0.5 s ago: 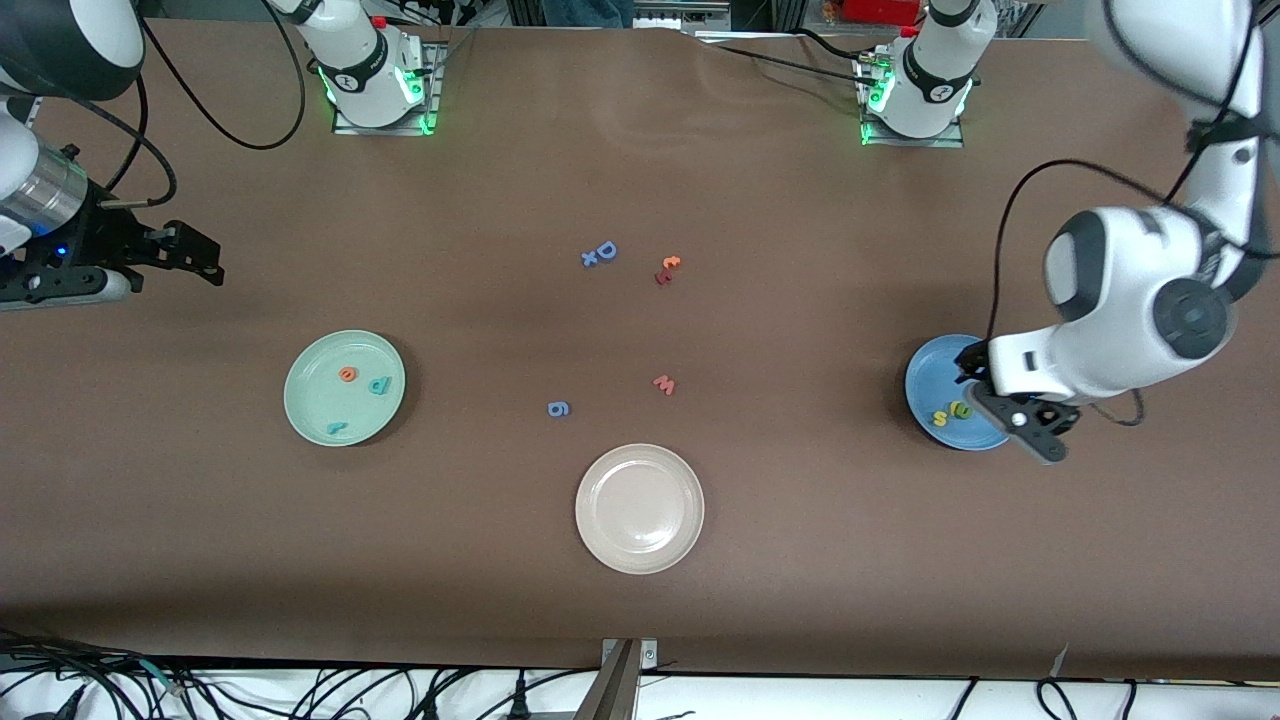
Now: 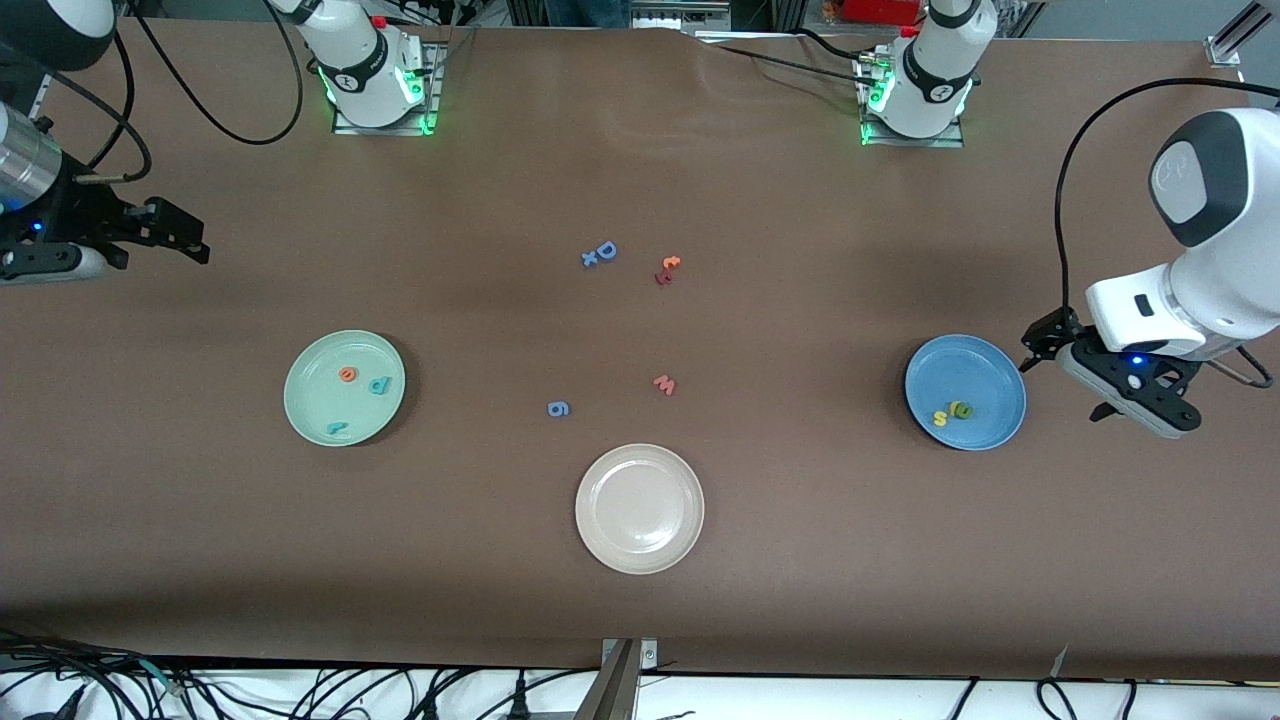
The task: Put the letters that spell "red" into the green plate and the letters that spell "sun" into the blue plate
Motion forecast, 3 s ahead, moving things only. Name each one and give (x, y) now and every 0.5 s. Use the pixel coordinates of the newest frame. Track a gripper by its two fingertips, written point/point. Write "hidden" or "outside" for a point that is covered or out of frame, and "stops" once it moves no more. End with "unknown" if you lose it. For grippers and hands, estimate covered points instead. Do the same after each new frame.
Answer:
robot's left gripper: (1027, 365)/(1092, 409) (1049, 374)/(1124, 409) (1029, 361)/(1102, 354) (1032, 308)/(1103, 292) (1038, 292)/(1108, 276) (1043, 291)/(1121, 288) (1051, 284)/(1136, 291)
robot's right gripper: (129, 263)/(203, 259) (110, 264)/(186, 261) (88, 259)/(165, 257) (89, 255)/(165, 253) (99, 256)/(175, 252) (106, 257)/(183, 253) (110, 261)/(186, 257)

